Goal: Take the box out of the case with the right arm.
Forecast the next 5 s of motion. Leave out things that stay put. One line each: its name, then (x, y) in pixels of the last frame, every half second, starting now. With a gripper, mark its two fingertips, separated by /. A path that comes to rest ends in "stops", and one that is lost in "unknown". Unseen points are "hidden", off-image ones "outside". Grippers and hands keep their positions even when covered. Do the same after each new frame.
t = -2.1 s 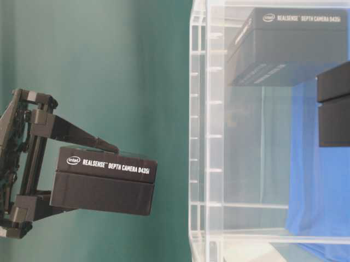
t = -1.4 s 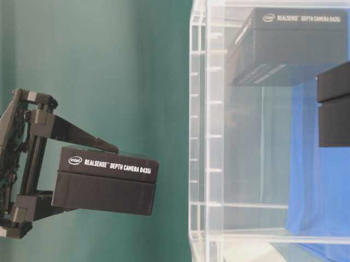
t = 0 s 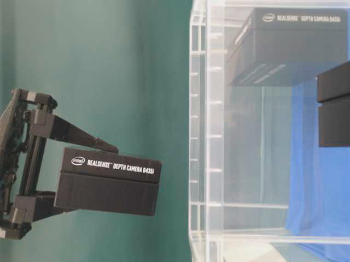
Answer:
black RealSense camera box: (108, 182) (98, 195) (72, 215) (117, 221) (162, 226) (216, 228) (286, 225) (330, 226) (336, 230) stops
robot's right gripper: (99, 199)/(109, 150) (90, 213)/(102, 158) (65, 234)/(83, 158) (45, 247)/(69, 156) (66, 252)/(87, 160) outside/(234, 182) outside outside outside outside outside/(219, 198)

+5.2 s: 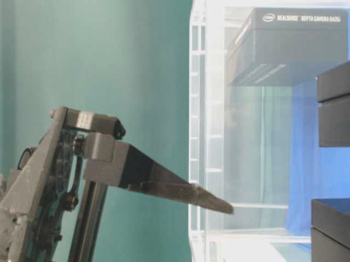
robot's right gripper: outside/(218, 196) (187, 223)/(194, 113) (163, 27)/outside outside outside outside outside outside (170, 32)/outside (172, 90)/(180, 30) (176, 84)/(181, 24)

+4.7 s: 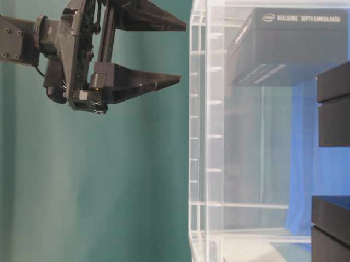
black RealSense camera box: (288, 47) (288, 47) (288, 47) (288, 47) (288, 48) (287, 49) (287, 49) (288, 49) (288, 47) (288, 47) (264, 47)
robot's right gripper: (174, 84)/(180, 24) (177, 86)/(183, 25) (178, 87)/(184, 26) (178, 87)/(184, 26) (181, 87)/(186, 27) (201, 88)/(204, 28) (238, 86)/(241, 27) (250, 91)/(253, 31) (252, 78)/(253, 34) (251, 79)/(253, 35) (223, 81)/(223, 36)

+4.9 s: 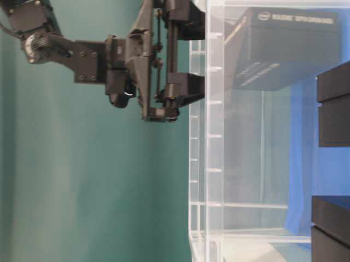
black RealSense camera box: (281, 48) (198, 42) (144, 40) (132, 38) (125, 36) (125, 36) (125, 36) (125, 35) (121, 29) (109, 18) (102, 7)
robot's right gripper: (234, 81)/(234, 36) (159, 72)/(159, 27) (108, 72)/(108, 26) (95, 69)/(95, 23) (95, 69)/(95, 23) (95, 69)/(95, 23) (95, 69)/(95, 23) (95, 69)/(95, 23) (90, 63)/(89, 13) (74, 45)/outside outside

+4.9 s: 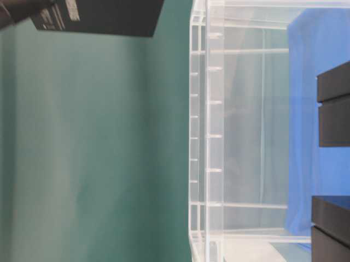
black RealSense camera box: (100, 8) (117, 3) (234, 3) (322, 5) (329, 5) (335, 4) stops
robot's right gripper: outside outside outside outside outside outside (257, 13)/outside (176, 17)/outside outside outside outside

